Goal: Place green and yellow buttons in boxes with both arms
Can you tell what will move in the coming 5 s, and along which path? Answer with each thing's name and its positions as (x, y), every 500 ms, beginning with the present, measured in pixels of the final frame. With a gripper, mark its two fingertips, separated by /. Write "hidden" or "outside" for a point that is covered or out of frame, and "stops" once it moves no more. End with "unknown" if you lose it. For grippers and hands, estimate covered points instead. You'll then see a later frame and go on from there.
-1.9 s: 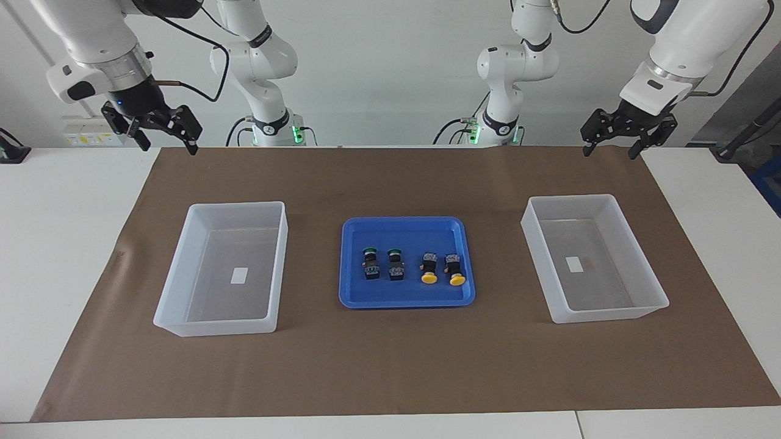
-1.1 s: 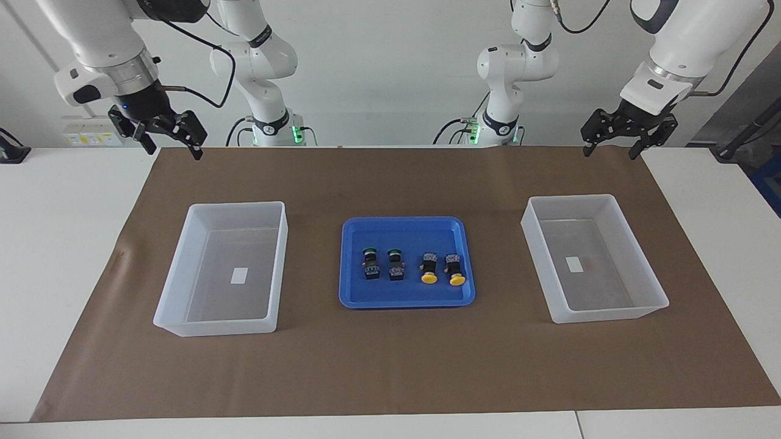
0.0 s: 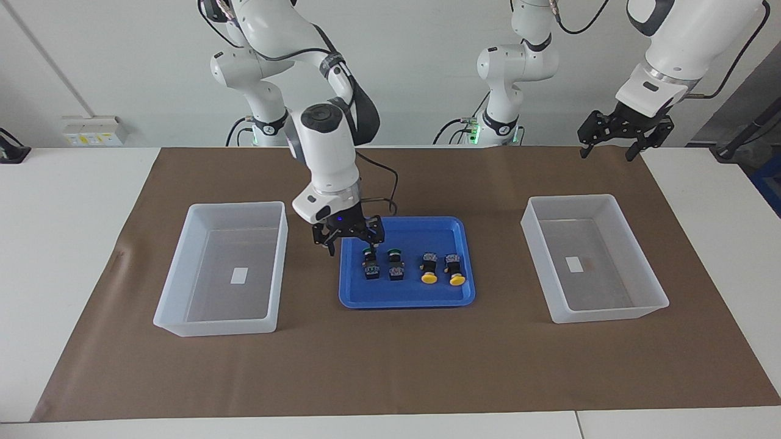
green push button: (371, 263) (371, 263) (371, 263) (362, 260) (312, 252) (236, 267) (223, 291) (227, 293) stops
yellow push button: (454, 270) (454, 270) (454, 270) (454, 270) (454, 270) (454, 270) (454, 269) (455, 268) (468, 267) (535, 265) (578, 273)
robot's left gripper: (586, 154)/(629, 157) (574, 170)/(616, 173) (525, 196)/(565, 198) (480, 238)/(508, 234) (459, 260)/(482, 255) (447, 271)/(467, 264) (434, 267)/(454, 260) (439, 269)/(454, 263) (447, 260)/(460, 256) (514, 256)/(528, 252) (569, 266)/(584, 264)
robot's right gripper: (335, 254)/(372, 254) (353, 268)/(385, 264) (355, 272)/(381, 269) (360, 271)/(375, 269) (305, 250)/(321, 247) (222, 273)/(239, 266) (217, 302)/(232, 292) (215, 306)/(242, 289) (239, 274)/(280, 263) (295, 256)/(334, 252) (358, 256)/(393, 251)

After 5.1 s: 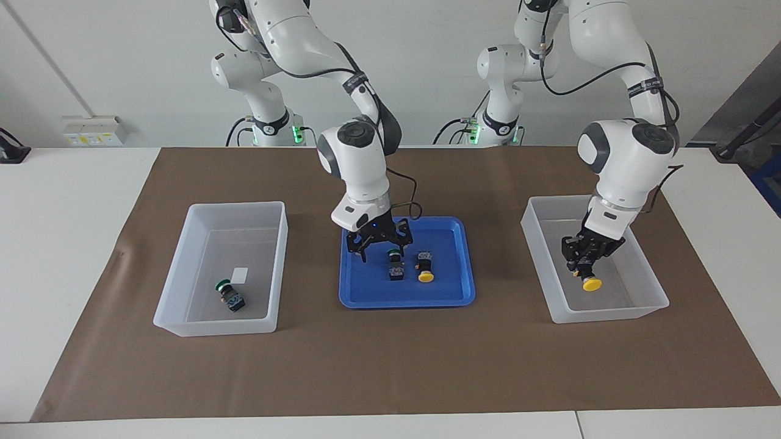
green push button: (395, 265) (395, 265) (394, 265) (321, 252) (243, 252) (236, 252) (242, 254) stops
yellow push button: (425, 267) (425, 267) (425, 267) (425, 267) (425, 267) (425, 267) (425, 267) (425, 267) (425, 267) (431, 265) (445, 261)
yellow push button: (587, 276) (588, 290) (597, 299) (587, 299) stops
robot's left gripper: (573, 269)/(588, 267) (574, 284)/(588, 282) (582, 295)/(597, 293) (582, 300)/(611, 295) (565, 265)/(598, 263) (502, 255)/(535, 256) (451, 250)/(482, 249) (431, 263)/(460, 259) (419, 270)/(449, 267) (418, 272)/(440, 270) (436, 269)/(448, 267)
robot's right gripper: (366, 260)/(401, 255) (379, 267)/(409, 262) (386, 269)/(401, 267) (315, 253)/(333, 251) (233, 254)/(252, 250) (231, 256)/(247, 252) (228, 257)/(255, 250) (211, 245)/(250, 243) (170, 203)/(213, 205) (138, 172)/(181, 177) (133, 166)/(176, 172)

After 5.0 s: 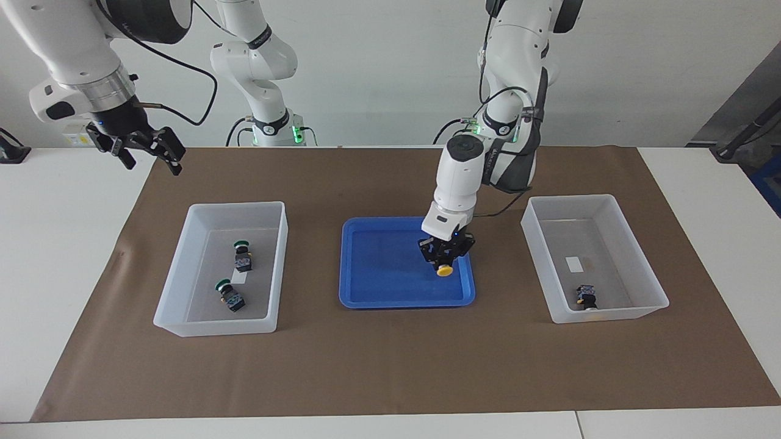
yellow push button: (443, 261) (520, 257) (597, 263) (615, 279) (618, 295) (618, 298) (607, 298) stops
robot's left gripper: (435, 269)/(447, 267) (512, 264)/(524, 262) (589, 270)/(604, 269) (610, 283)/(624, 283) (611, 304)/(624, 303) (610, 308)/(627, 306) (604, 309)/(633, 307) (600, 276)/(639, 275) (568, 226)/(607, 228) (570, 180)/(611, 181) (593, 170)/(637, 171)

